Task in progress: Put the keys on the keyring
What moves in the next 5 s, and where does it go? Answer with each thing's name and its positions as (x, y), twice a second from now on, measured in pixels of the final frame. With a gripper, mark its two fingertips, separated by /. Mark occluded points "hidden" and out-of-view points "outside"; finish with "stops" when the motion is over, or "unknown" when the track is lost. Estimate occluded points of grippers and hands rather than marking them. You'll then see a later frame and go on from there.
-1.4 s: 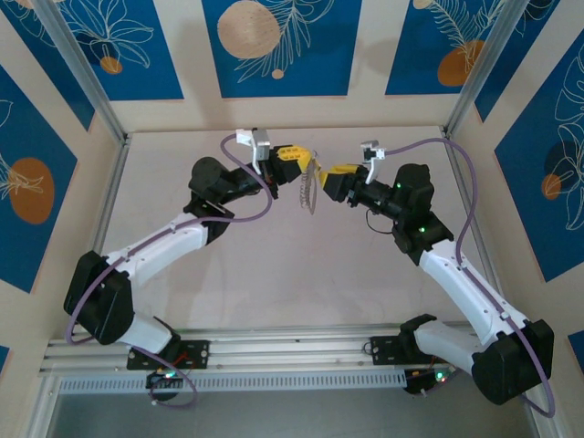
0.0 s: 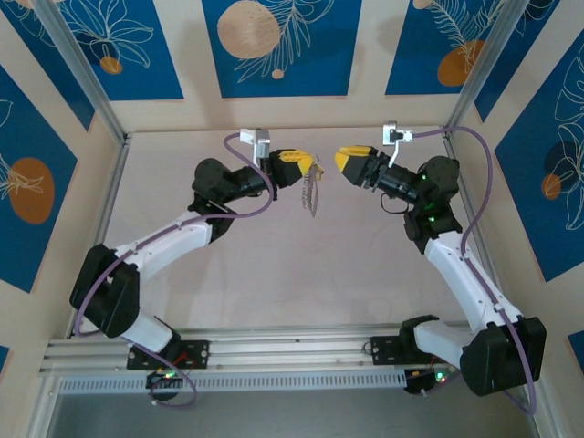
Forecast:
metal key holder with rings: (310, 188) (311, 186) (311, 186) (309, 187) (310, 188) (309, 185) (311, 180) (308, 192) (308, 197) (305, 201) (302, 198)
key with yellow tag: (318, 171) (317, 171) (317, 171) (316, 171) (316, 172) (316, 171) (319, 169) (315, 177) (310, 183) stops
robot's left gripper: (310, 157)/(310, 157) (309, 156)/(309, 156) (308, 156)/(308, 156) (308, 156)/(308, 156) (308, 155)/(308, 155) (300, 147)/(303, 157) (289, 143)/(296, 160) (295, 149)/(300, 169) (299, 158)/(302, 173) (302, 163)/(303, 175) (304, 168)/(304, 173)
robot's right gripper: (336, 154)/(341, 149) (336, 155)/(338, 149) (323, 156)/(324, 150) (316, 159)/(317, 154) (315, 157)/(315, 157) (320, 157)/(320, 157) (318, 154)/(319, 154) (315, 166)/(315, 165) (311, 173)/(311, 172) stops

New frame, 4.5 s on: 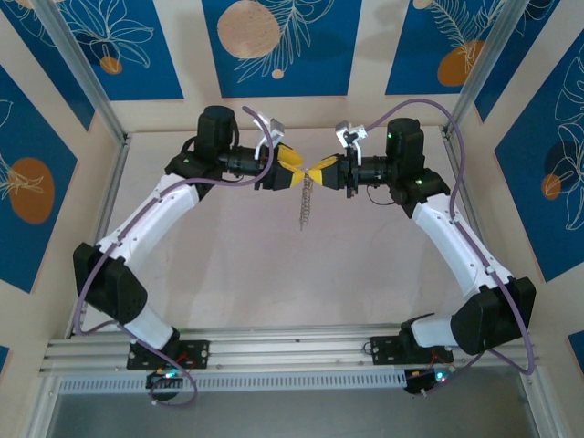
metal key holder with rings: (305, 201) (302, 198) (302, 195) (300, 189) (298, 184) (298, 184) (297, 186) stops
key with yellow tag: (309, 185) (308, 185) (308, 180) (307, 172) (306, 167) (306, 167) (306, 168) (306, 169) stops
robot's left gripper: (302, 163)/(303, 175) (304, 168)/(304, 173) (304, 170)/(304, 170) (298, 160)/(298, 160) (297, 157)/(297, 157) (298, 157)/(298, 157) (299, 158)/(299, 159) stops
robot's right gripper: (309, 172)/(310, 172) (309, 173)/(309, 172) (311, 175)/(313, 167) (312, 186)/(319, 179) (308, 182)/(319, 174) (306, 178)/(318, 169) (299, 172)/(309, 163) (300, 175)/(301, 173) (300, 177)/(301, 176) (299, 181)/(299, 180) (297, 186)/(297, 185)

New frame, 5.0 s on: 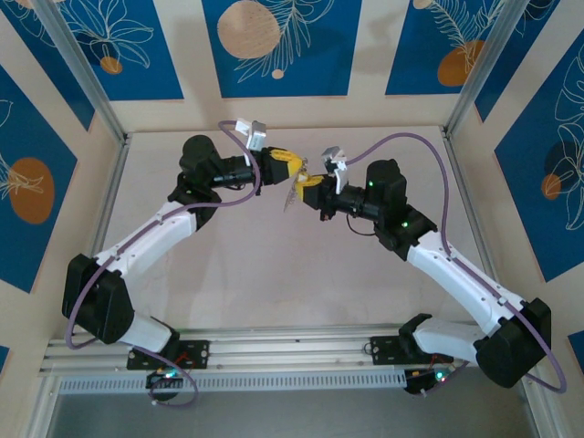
metal key holder with rings: (295, 188) (299, 182) (301, 178) (301, 176) (301, 175) (301, 176) (300, 175) (300, 176) stops
robot's left gripper: (301, 161)/(301, 161) (299, 156)/(299, 156) (300, 149)/(300, 149) (300, 149)/(300, 149) (301, 148)/(301, 148) (300, 146)/(300, 146) (300, 146)/(300, 146) (301, 146)/(301, 146) (301, 146)/(301, 146) (295, 141)/(297, 152) (289, 141)/(295, 161)
robot's right gripper: (297, 186)/(297, 185) (324, 188)/(334, 182) (331, 142)/(340, 136) (305, 159)/(308, 156) (327, 157)/(335, 152) (320, 140)/(325, 135) (310, 147)/(313, 140) (305, 149)/(307, 145) (305, 146)/(305, 146) (311, 151)/(311, 151) (307, 152)/(307, 151)

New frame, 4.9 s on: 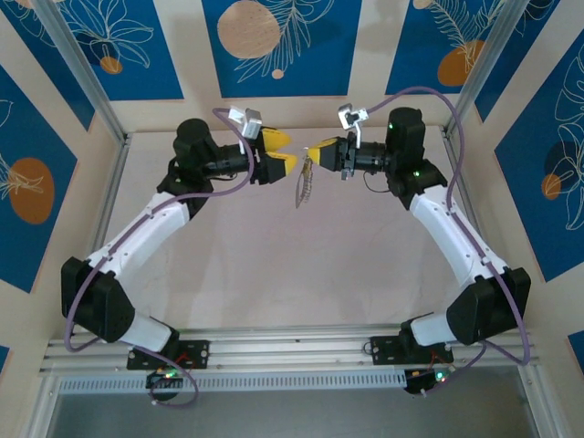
metal key holder with rings: (304, 179) (302, 187) (301, 190) (298, 189) (297, 189) (299, 189) (303, 187) (302, 184) (296, 186) (291, 187) (301, 173)
key with yellow tag: (308, 167) (306, 176) (305, 179) (302, 179) (302, 177) (305, 177) (308, 175) (308, 170) (308, 167) stops
robot's left gripper: (290, 140)/(296, 158) (288, 139)/(291, 158) (292, 148)/(293, 160) (294, 152)/(294, 161) (297, 157)/(297, 163) (300, 162)/(300, 162) (305, 162)/(305, 162) (305, 155)/(305, 155) (308, 155)/(308, 155) (307, 151)/(307, 151) (306, 150)/(306, 150)
robot's right gripper: (309, 152)/(309, 151) (305, 162)/(305, 161) (304, 164)/(304, 163) (300, 164)/(301, 163) (300, 161)/(301, 161) (301, 160)/(301, 159) (321, 169)/(327, 159) (310, 177)/(321, 167) (306, 171)/(313, 166) (304, 175)/(304, 175) (294, 180)/(297, 177)

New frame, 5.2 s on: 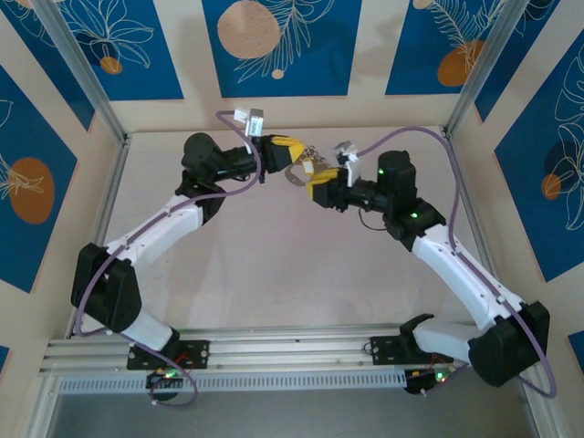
metal key holder with rings: (306, 167) (299, 168) (293, 169) (287, 170) (302, 175) (302, 169) (305, 165) (300, 176) (299, 183) (303, 182) (305, 178)
robot's left gripper: (303, 146)/(303, 146) (297, 142)/(297, 143) (297, 140)/(297, 140) (297, 140)/(297, 140) (296, 139)/(296, 139) (290, 135)/(294, 148) (291, 126)/(295, 147) (298, 141)/(300, 153) (302, 145)/(302, 153) stops
robot's right gripper: (307, 184)/(314, 177) (336, 150)/(344, 143) (312, 135)/(317, 129) (302, 140)/(305, 135) (299, 142)/(299, 142) (309, 137)/(309, 137) (312, 139)/(313, 139) (309, 152)/(310, 151) (306, 154)/(307, 153) (308, 152)/(309, 148) (324, 172)/(332, 163)

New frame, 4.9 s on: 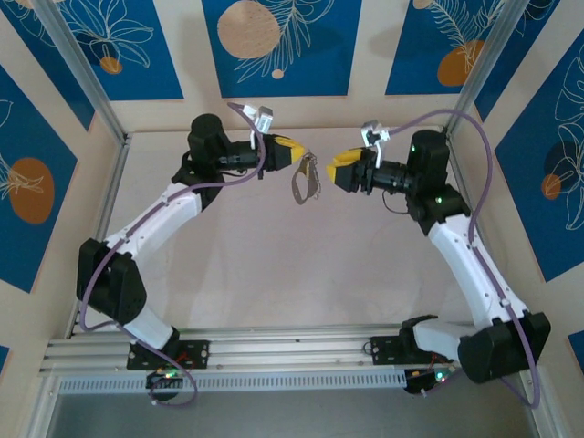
metal key holder with rings: (306, 179) (303, 174) (296, 177) (289, 180) (288, 181) (308, 174) (308, 177) (305, 173) (302, 171) (306, 167) (308, 169)
key with yellow tag: (310, 168) (307, 164) (304, 166) (302, 168) (302, 168) (309, 164) (303, 164) (306, 161) stops
robot's right gripper: (327, 167)/(334, 159) (304, 176)/(315, 165) (302, 168)/(313, 159) (303, 167)/(304, 166) (298, 168)/(299, 168) (327, 167)/(334, 161) (335, 155)/(345, 151) (331, 137)/(339, 137) (315, 137)/(320, 135) (309, 140)/(313, 138) (307, 142)/(310, 140)

